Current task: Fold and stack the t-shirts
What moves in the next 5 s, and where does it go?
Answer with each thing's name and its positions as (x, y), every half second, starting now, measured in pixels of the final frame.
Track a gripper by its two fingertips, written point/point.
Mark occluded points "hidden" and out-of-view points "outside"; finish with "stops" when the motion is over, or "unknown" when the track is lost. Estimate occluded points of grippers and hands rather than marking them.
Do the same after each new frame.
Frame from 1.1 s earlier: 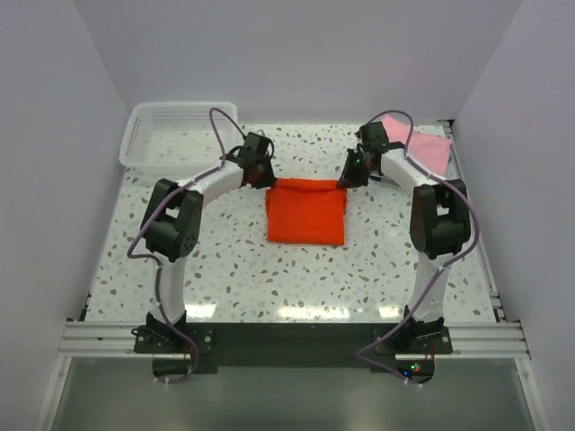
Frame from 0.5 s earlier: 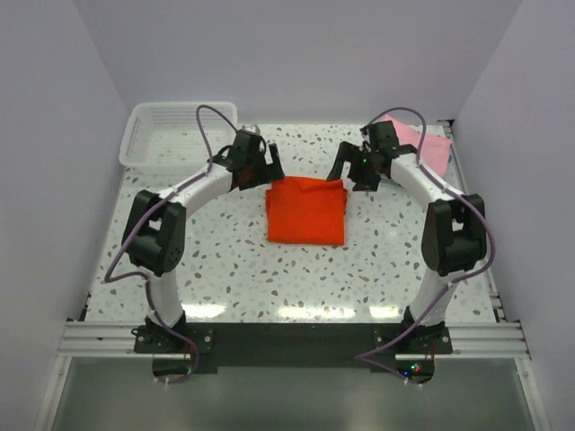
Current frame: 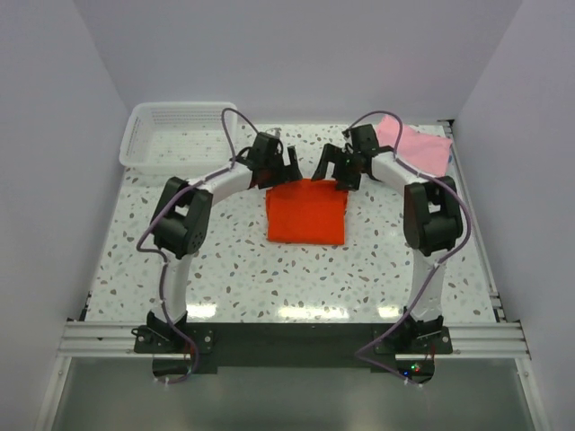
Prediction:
orange folded t-shirt: (306, 210) (306, 210) (306, 210) (306, 210) (306, 210) (305, 209) (303, 200) (319, 181) (340, 158) (361, 143) (375, 137)
robot's left gripper: (276, 183)/(301, 178) (274, 184)/(299, 179) (247, 160)/(276, 154) (200, 225)/(229, 214) (197, 239)/(226, 226) (197, 240)/(226, 227) (193, 242)/(222, 228) (190, 244)/(219, 229) stops
robot's right gripper: (313, 179)/(336, 188) (313, 182)/(336, 189) (339, 154)/(368, 160) (341, 197)/(368, 203) (331, 214)/(355, 218) (327, 214)/(336, 215) (324, 201)/(326, 200) (342, 167)/(344, 167) (355, 143)/(357, 142) (377, 127)/(379, 126) (385, 112)/(387, 112)

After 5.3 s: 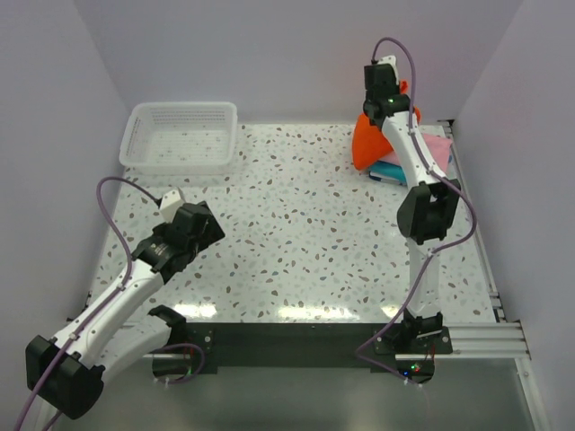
orange folded t-shirt: (382, 134) (390, 134) (397, 137) (403, 140) (406, 145) stops
robot's right gripper: (397, 111)/(399, 111) (416, 112)/(418, 112) (423, 126)/(425, 126) (436, 137)/(438, 137) (431, 143)/(460, 146) (416, 126)/(447, 131) (402, 140)/(431, 144) (402, 141)/(431, 145) (408, 124)/(442, 130) (387, 197)/(420, 205) (383, 228)/(414, 237)

